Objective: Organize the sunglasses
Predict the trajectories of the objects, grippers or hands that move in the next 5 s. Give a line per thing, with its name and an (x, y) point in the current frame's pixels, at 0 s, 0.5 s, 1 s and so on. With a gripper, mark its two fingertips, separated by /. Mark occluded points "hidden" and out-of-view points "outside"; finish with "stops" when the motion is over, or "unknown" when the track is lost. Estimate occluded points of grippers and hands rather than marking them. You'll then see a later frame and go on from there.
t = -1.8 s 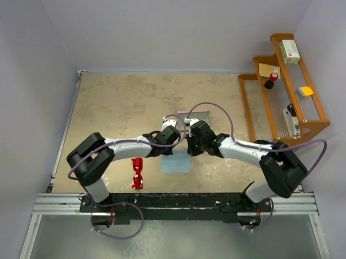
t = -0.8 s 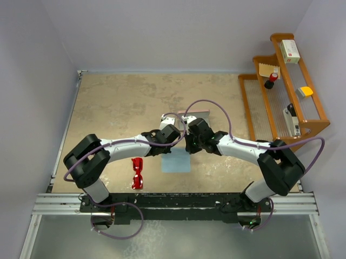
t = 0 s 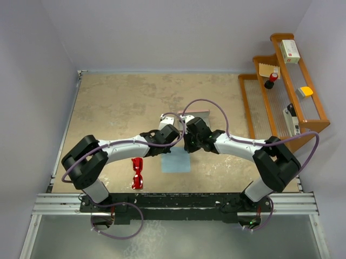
robot's left gripper: (164, 146)/(165, 146) (163, 148)/(163, 149) (163, 148)/(163, 148) (163, 148)/(164, 148) (164, 150)/(165, 150) (164, 153)/(164, 153) (164, 155)/(164, 155) (164, 157)/(165, 157) (164, 157)/(167, 157) (166, 158)/(166, 158) (166, 159)/(167, 159)
robot's right gripper: (185, 148)/(185, 148) (185, 147)/(185, 147) (187, 149)/(187, 149) (187, 148)/(187, 148) (187, 151)/(187, 151) (187, 155)/(187, 155) (187, 158)/(187, 158) stops

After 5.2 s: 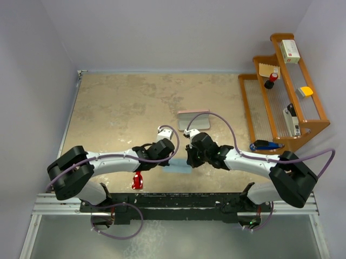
robot's left gripper: (167, 158)/(167, 158) (165, 158)/(166, 159) (164, 159)/(165, 159) (163, 158)/(164, 158) (162, 157)/(163, 157) (165, 159)/(166, 159) (170, 165)/(171, 165) (170, 167)/(170, 167) (168, 166)/(168, 166) (165, 161)/(169, 162) (166, 163)/(168, 164)
robot's right gripper: (187, 162)/(187, 162) (187, 165)/(187, 164) (185, 167)/(186, 166) (186, 170)/(187, 169) (185, 172)/(186, 171) (187, 171)/(187, 171) (186, 171)/(186, 171) (191, 171)/(191, 171) (194, 170)/(194, 170) (195, 169)/(197, 167) (195, 168)/(197, 167)

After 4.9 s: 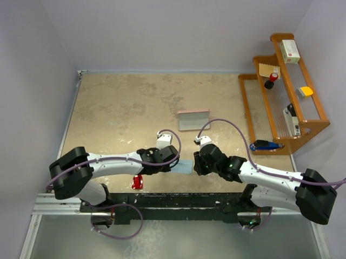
robot's left gripper: (164, 164)/(167, 165) (169, 163)/(170, 164) (168, 166)/(169, 166) (168, 163)/(169, 163) (168, 157)/(168, 157) (162, 161)/(163, 161) (162, 161)/(162, 161) (164, 161)/(164, 161) (165, 165)/(165, 166) (166, 165)/(167, 165) (168, 167)/(168, 167)
robot's right gripper: (194, 168)/(197, 167) (195, 169)/(196, 168) (192, 166)/(192, 166) (187, 166)/(187, 166) (183, 163)/(183, 163) (175, 161)/(175, 161) (170, 159)/(170, 159) stops

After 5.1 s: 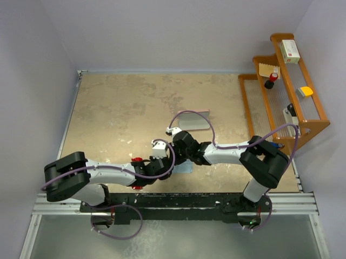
robot's left gripper: (168, 168)/(168, 168) (169, 172)/(169, 172) (163, 171)/(163, 171) (166, 165)/(166, 165) (165, 162)/(166, 162) (163, 162)/(167, 162) (162, 170)/(168, 170) (167, 168)/(172, 169) (165, 167)/(171, 167) (163, 168)/(168, 168) (163, 169)/(168, 169)
robot's right gripper: (169, 161)/(169, 161) (169, 161)/(169, 161) (169, 161)/(169, 161) (169, 161)/(169, 161) (170, 159)/(170, 159) (175, 151)/(176, 151) (185, 158)/(190, 157) (192, 163)/(196, 162) stops

